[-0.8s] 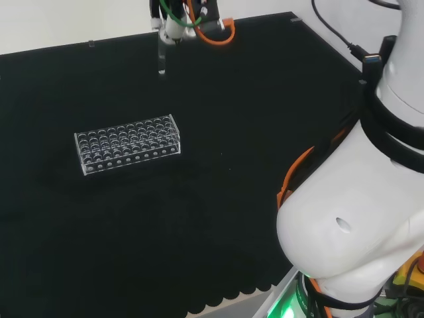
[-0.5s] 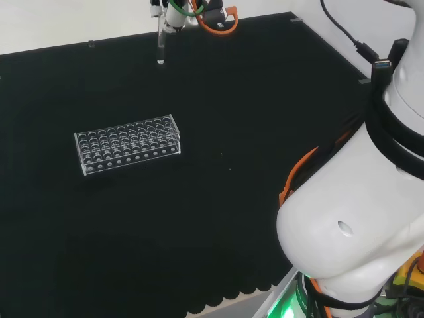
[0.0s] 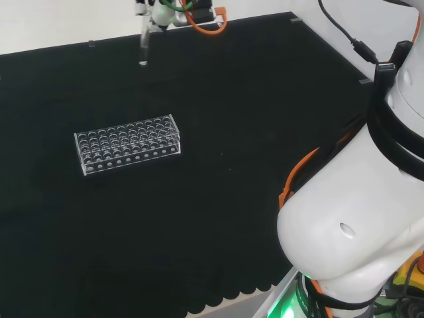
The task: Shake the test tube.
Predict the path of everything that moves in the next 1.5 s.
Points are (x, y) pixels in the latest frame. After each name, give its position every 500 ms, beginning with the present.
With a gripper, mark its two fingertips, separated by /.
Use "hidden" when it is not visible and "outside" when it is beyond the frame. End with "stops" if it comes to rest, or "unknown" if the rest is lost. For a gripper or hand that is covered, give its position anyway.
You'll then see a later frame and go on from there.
clear test tube: (145, 39) (164, 35) (183, 31) (202, 27)
robot gripper: (142, 14)/(151, 28) (160, 11)/(169, 25) (178, 7)/(187, 21) (195, 4)/(205, 17)

